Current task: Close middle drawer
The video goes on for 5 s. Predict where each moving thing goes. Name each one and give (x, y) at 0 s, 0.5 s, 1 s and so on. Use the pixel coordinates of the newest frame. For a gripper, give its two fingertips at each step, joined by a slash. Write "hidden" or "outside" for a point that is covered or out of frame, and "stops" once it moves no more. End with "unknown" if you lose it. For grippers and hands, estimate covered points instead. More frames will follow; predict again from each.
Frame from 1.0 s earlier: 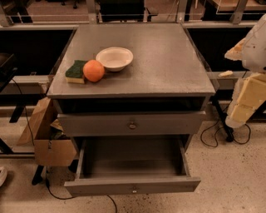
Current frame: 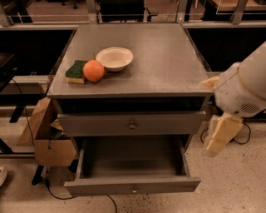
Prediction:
robot gripper: (209, 154)/(200, 84) (182, 183)/(174, 122) (171, 211)/(164, 158) (171, 211)/(164, 160) (170, 211)/(165, 167) (170, 208)/(168, 179) (172, 199)/(171, 194) (170, 196)/(170, 192) (170, 195)/(170, 192) (169, 196)/(170, 189) (167, 202)/(169, 181)

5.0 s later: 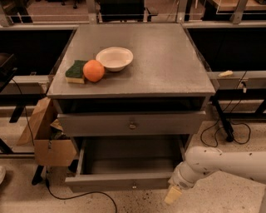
gray drawer with round knob: (133, 160) (132, 153) (132, 150) (132, 149) (132, 148) (132, 147) (132, 147) (132, 144) (132, 139) (132, 136) (132, 134)
robot gripper: (167, 202)/(169, 181) (166, 202)/(170, 172) (166, 194)/(170, 171) (167, 182)/(168, 173) (169, 174)/(169, 171) (169, 171)/(170, 168) (168, 169)/(169, 166) (165, 171)/(167, 162) (161, 179)/(166, 154) (160, 179)/(167, 149) (159, 179)/(166, 147)

